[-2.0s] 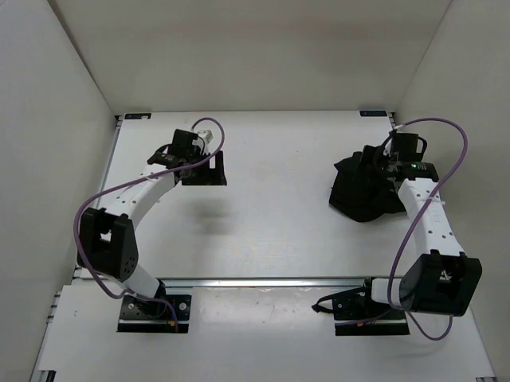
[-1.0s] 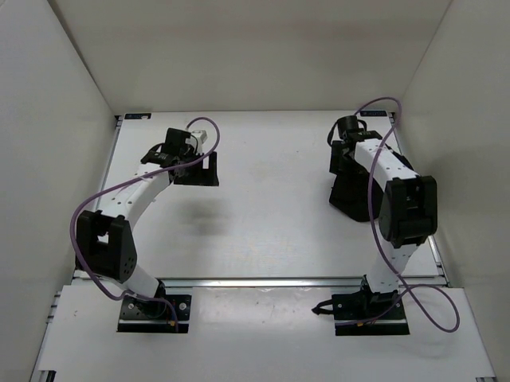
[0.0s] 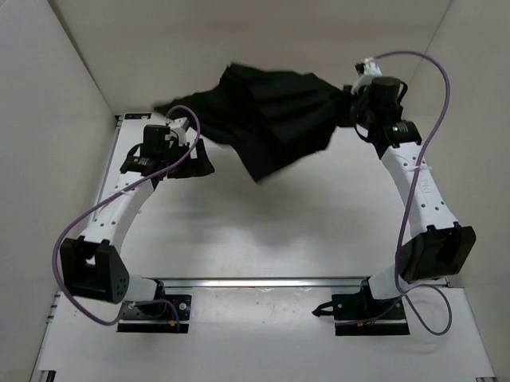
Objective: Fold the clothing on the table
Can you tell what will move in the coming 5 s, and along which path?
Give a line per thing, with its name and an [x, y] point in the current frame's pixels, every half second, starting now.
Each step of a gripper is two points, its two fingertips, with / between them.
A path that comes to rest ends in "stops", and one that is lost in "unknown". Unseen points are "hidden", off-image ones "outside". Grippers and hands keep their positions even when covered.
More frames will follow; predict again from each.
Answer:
black pleated skirt: [267, 115] [264, 141] [260, 168] [257, 194] [257, 196] stops
robot's left gripper: [191, 171]/[213, 169] [207, 191]/[228, 190] [238, 214]/[254, 216] [237, 215]/[256, 215] [235, 216]/[253, 216] [227, 224]/[245, 222] [227, 223]/[245, 221] [228, 224]/[245, 221] [230, 225]/[247, 223] [231, 226]/[247, 224] [238, 227]/[238, 227]
robot's right gripper: [323, 114]/[324, 114] [296, 192]/[298, 192] [294, 166]/[296, 167] [303, 210]/[310, 211] [293, 200]/[316, 195] [279, 219]/[297, 205] [277, 209]/[293, 187] [286, 194]/[288, 192] [323, 151]/[325, 151] [278, 191]/[297, 174] [277, 199]/[282, 191]

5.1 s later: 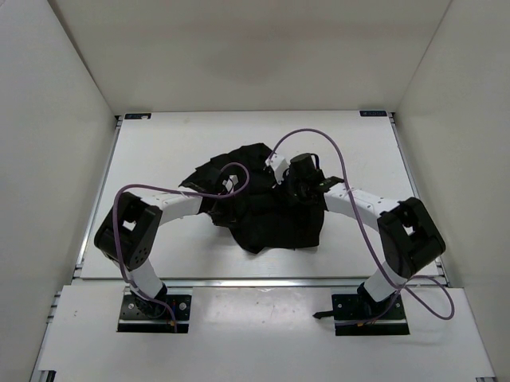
black pleated skirt: [258, 198] [261, 195] [259, 193] [256, 198] [255, 198] [252, 197] [247, 195] [245, 194] [243, 194] stops
robot's left gripper: [238, 227]/[238, 227] [231, 231]/[231, 231] [224, 233]/[225, 233] [215, 214]/[234, 212] [221, 248]/[237, 242] [226, 246]/[241, 238] [217, 258]/[232, 249] [212, 250]/[223, 243] [218, 246]/[218, 246] [212, 247]/[212, 247] [213, 247]/[213, 247]
robot's right gripper: [278, 196]/[280, 194] [311, 150]/[312, 149] [321, 158]/[343, 159] [310, 181]/[335, 180] [303, 228]/[320, 229] [306, 235]/[308, 235] [291, 230]/[293, 230] [293, 226]/[296, 226] [299, 224]/[301, 225] [296, 233]/[311, 234] [292, 238]/[300, 238]

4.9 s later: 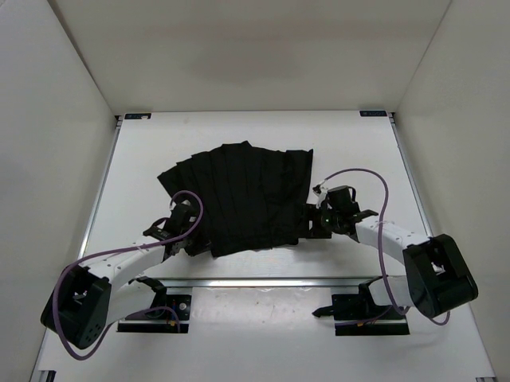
black pleated skirt: [241, 196] [240, 196] [238, 195] [245, 166] [254, 154] [267, 193] [266, 200] [256, 198] [253, 200] [253, 199] [258, 194]
robot's left gripper: [213, 246]/[213, 246] [211, 249]/[216, 246] [214, 251]/[214, 251] [213, 238]/[213, 238] [225, 98]/[225, 98] [222, 212]/[222, 212] [216, 230]/[216, 230] [204, 236]/[204, 236] [207, 242]/[207, 242] [206, 243]/[206, 243] [211, 232]/[211, 232]
robot's right gripper: [292, 235]/[305, 236] [292, 238]/[294, 238] [291, 234]/[292, 234] [293, 222]/[294, 222] [317, 91]/[319, 91] [316, 216]/[317, 216] [310, 228]/[312, 228] [306, 228]/[324, 230] [298, 242]/[311, 243] [292, 245]/[299, 245] [308, 230]/[309, 230]

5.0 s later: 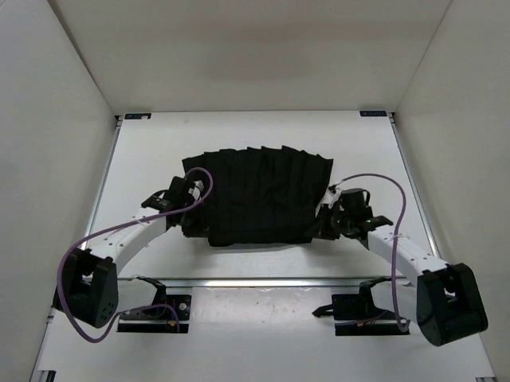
black pleated skirt: [258, 194] [260, 194] [261, 193] [261, 194] [261, 195] [261, 195] [267, 173] [276, 131] [265, 191] [268, 197] [273, 122]
robot's left gripper: [210, 235]/[210, 235] [222, 105]/[222, 105] [215, 220]/[215, 220] [195, 243]/[208, 238] [201, 245]/[216, 238] [210, 245]/[214, 242] [213, 231]/[213, 231] [215, 105]/[215, 105] [210, 232]/[210, 232] [206, 210]/[206, 210] [214, 100]/[214, 100]
robot's right gripper: [306, 234]/[308, 234] [337, 96]/[338, 96] [313, 223]/[315, 223] [308, 229]/[309, 229] [305, 234]/[306, 235] [305, 234]/[306, 234] [311, 222]/[313, 222] [341, 106]/[343, 105] [317, 244]/[318, 244] [313, 217]/[314, 217] [329, 95]/[331, 95]

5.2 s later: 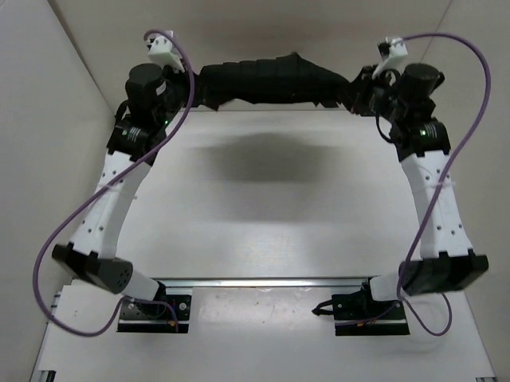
black pleated skirt: [273, 81] [264, 166] [258, 212] [257, 186] [262, 167] [269, 179] [272, 183] [275, 187] stops
robot's left gripper: [205, 79]/[205, 79] [207, 203]/[207, 203] [210, 197]/[210, 197] [206, 185]/[206, 185] [203, 130]/[203, 130] [203, 208]/[203, 208] [215, 191]/[215, 191] [200, 169]/[217, 165] [225, 173]/[226, 173] [235, 171]/[235, 171] [243, 169]/[243, 169]
robot's right gripper: [338, 91]/[339, 90] [313, 220]/[315, 220] [313, 205]/[315, 205] [310, 178]/[312, 178] [316, 148]/[318, 148] [316, 208]/[317, 208] [312, 201]/[314, 201] [314, 180]/[329, 187] [305, 192]/[321, 192] [306, 181]/[325, 179] [301, 184]/[310, 182]

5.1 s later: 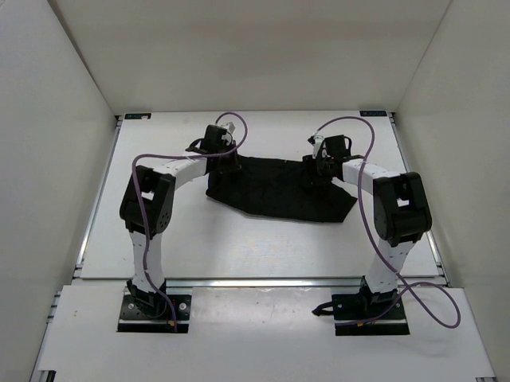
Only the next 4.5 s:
black pleated skirt: [277, 189] [280, 191] [284, 192] [285, 193] [284, 193] [284, 193] [282, 192] [278, 190] [271, 186] [267, 185]
robot's left gripper: [243, 169]/[243, 169] [238, 175]/[238, 175] [238, 174]/[238, 174] [235, 173]/[235, 173] [239, 152]/[239, 152] [246, 188]/[246, 188] [243, 195]/[243, 195] [253, 197]/[253, 197] [273, 195]/[273, 195] [255, 186]/[255, 186]
robot's right gripper: [301, 184]/[310, 182] [312, 186]/[313, 186] [324, 190]/[325, 190] [320, 176]/[336, 180] [321, 216]/[340, 222] [327, 215]/[345, 224] [332, 218]/[336, 219] [327, 176]/[328, 177] [260, 174]/[261, 173] [268, 187]/[269, 187]

